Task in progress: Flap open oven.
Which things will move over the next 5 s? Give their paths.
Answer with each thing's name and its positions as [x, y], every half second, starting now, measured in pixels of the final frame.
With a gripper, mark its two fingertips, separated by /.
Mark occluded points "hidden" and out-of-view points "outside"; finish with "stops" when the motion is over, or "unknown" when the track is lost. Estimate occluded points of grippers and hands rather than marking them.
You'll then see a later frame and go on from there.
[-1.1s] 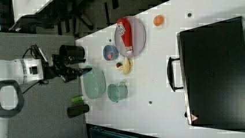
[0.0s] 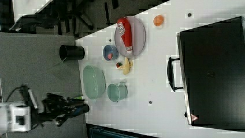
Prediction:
blue oven door with black handle: [181, 74] [181, 74] [181, 74] [181, 74] [181, 74] [181, 74] [180, 74] [175, 73] stops
robot gripper: [87, 108]/[84, 100] [109, 97]/[106, 93] [133, 87]/[132, 85] [161, 78]/[163, 76] [169, 78]/[172, 76] [177, 78]/[181, 77] [173, 76]/[180, 75] [165, 74]/[169, 74] [162, 75]/[165, 75] [159, 74]/[161, 73] [149, 69]/[151, 68]

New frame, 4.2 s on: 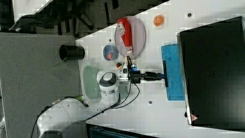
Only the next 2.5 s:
robot gripper: [164, 76]/[166, 76] [154, 71]/[156, 71] [144, 66]/[147, 65] [132, 65]/[134, 63] [117, 68]/[117, 66] [103, 72]/[101, 68]

